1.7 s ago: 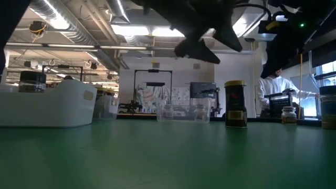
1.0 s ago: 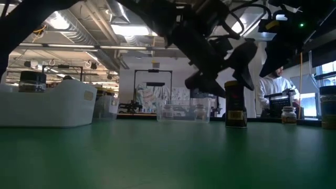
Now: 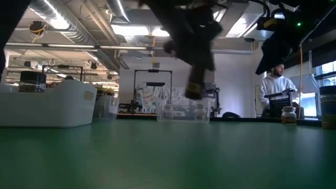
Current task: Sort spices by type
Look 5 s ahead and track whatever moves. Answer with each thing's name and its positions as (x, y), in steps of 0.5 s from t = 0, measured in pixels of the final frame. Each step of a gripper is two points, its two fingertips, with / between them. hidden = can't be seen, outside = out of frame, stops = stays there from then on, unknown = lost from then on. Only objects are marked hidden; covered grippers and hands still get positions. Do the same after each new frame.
black spice tin with yellow lid: (197, 78) (140, 65) (95, 66) (87, 80) (85, 92) (84, 97) (85, 96) (86, 96) (87, 88) hidden hidden
robot's left gripper: (203, 68)/(212, 68) (136, 52)/(145, 50) (94, 59)/(105, 60) (84, 72)/(96, 74) (85, 81)/(96, 83) (83, 88)/(94, 89) (85, 84)/(95, 86) (84, 84)/(93, 86) (89, 77)/(98, 79) (85, 85)/(93, 87) (79, 93)/(89, 95)
robot's right gripper: (258, 74)/(266, 68) (250, 65)/(263, 58) (248, 62)/(262, 56) (248, 62)/(262, 56) (249, 64)/(262, 58) stops

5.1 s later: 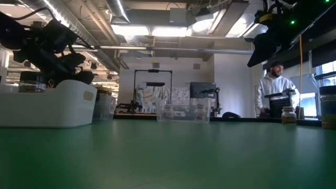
blue-label spice bottle with black cap: (330, 108) (330, 108) (330, 108) (330, 108) (330, 108) (330, 108) (330, 108) (330, 108) (320, 106) (283, 98) (258, 97)
robot's left gripper: (79, 93)/(89, 95) (81, 81)/(93, 82) (103, 63)/(112, 56) (125, 59)/(132, 48) (135, 75)/(142, 65) (135, 75)/(143, 66) (135, 75)/(142, 66) (135, 75)/(143, 66) (137, 73)/(144, 63) (141, 73)/(148, 62) (146, 82)/(154, 73)
robot's right gripper: (249, 65)/(261, 60) (248, 66)/(260, 61) (247, 66)/(258, 61) (246, 63)/(255, 58) (270, 57)/(273, 51) (306, 69)/(303, 64) (330, 85)/(325, 80) outside/(335, 91) outside/(330, 96) (292, 90)/(289, 92) (266, 91)/(262, 92)

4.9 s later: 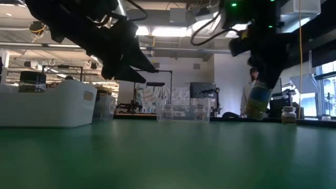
blue-label spice bottle with black cap: (260, 97) (250, 100) (240, 104) (237, 104) (237, 104) (237, 104) (237, 104) (226, 92) (178, 69) (111, 45) (76, 65)
robot's left gripper: (145, 81)/(154, 71) (146, 82)/(154, 74) (146, 82)/(154, 74) (154, 70)/(162, 59) (202, 66)/(215, 56) (230, 78)/(245, 70) (237, 90)/(251, 87) (236, 84)/(246, 82) (192, 45)/(199, 42) (118, 22)/(124, 15) (77, 56)/(81, 53)
robot's right gripper: (272, 89)/(267, 90) (253, 95)/(247, 96) (257, 93)/(248, 95) (274, 71)/(268, 73) (275, 95)/(277, 95) (272, 105)/(276, 103) (268, 103)/(273, 101) (267, 103)/(272, 100) (265, 102)/(271, 99) (264, 101)/(270, 99) (261, 100)/(267, 98)

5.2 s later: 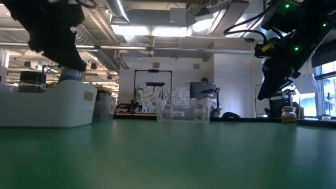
blue-label spice bottle with black cap: (70, 84) (69, 98) stops
small glass jar with orange label: (289, 115) (289, 115) (289, 115) (289, 115) (289, 115) (289, 115) (287, 115) (278, 115) (271, 112) (249, 95) (220, 79)
robot's left gripper: (77, 71)/(82, 70) (75, 83)/(80, 83) (72, 65)/(77, 62) (122, 50)/(129, 40) (140, 78)/(144, 78) (140, 79)/(145, 80) (141, 79)/(144, 81) (141, 79)/(144, 81) (141, 79)/(144, 81) (141, 78)/(143, 82) (135, 68)/(135, 70)
robot's right gripper: (260, 99)/(266, 97) (257, 97)/(263, 96) (254, 93)/(260, 93) (254, 70)/(262, 66) (276, 93)/(284, 86) (280, 106)/(290, 98) (283, 118)/(293, 109) (273, 121)/(283, 114) (275, 120)/(281, 116) (259, 109)/(264, 106) (218, 77)/(222, 78)

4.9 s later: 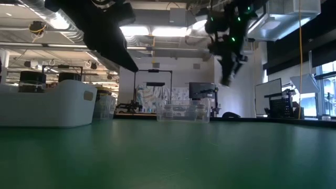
small glass jar with orange label: (226, 79) (196, 81) (189, 98) (194, 101) (193, 104) (196, 107) (200, 109) stops
robot's left gripper: (137, 70)/(136, 72) (136, 73)/(131, 71) (132, 84)/(128, 84) (133, 83)/(129, 83) (134, 83)/(129, 83) (134, 83)/(130, 83) (134, 83)/(131, 82) (134, 82)/(131, 81) (146, 62)/(141, 52) (181, 36)/(182, 12) (220, 11)/outside
robot's right gripper: (226, 83)/(231, 82) (193, 83)/(198, 84) (186, 101)/(191, 101) (192, 106)/(196, 106) (192, 107)/(197, 107) (194, 109)/(199, 109) (196, 109)/(203, 108) (217, 56)/(221, 62) (303, 31)/(294, 46) outside outside

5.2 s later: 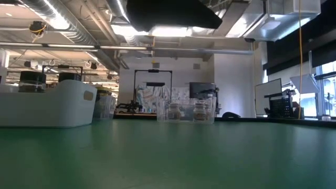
black spice tin with yellow lid: hidden hidden hidden hidden hidden (224, 87) (204, 102) stops
robot's left gripper: (220, 19)/outside (216, 29)/outside (216, 30)/outside (195, 22)/outside (136, 57)/(126, 55) (139, 91)/(134, 99) (142, 96)/(139, 103) (169, 68)/(175, 64) (187, 72)/(191, 66) (208, 78)/(208, 71) (217, 94)/(219, 90)
robot's right gripper: outside outside outside outside (302, 73)/(282, 72) (224, 88)/(218, 88) (215, 105)/(208, 105) (264, 71)/(250, 71) (271, 110)/(260, 107) (261, 109)/(255, 106) (257, 107)/(252, 102)

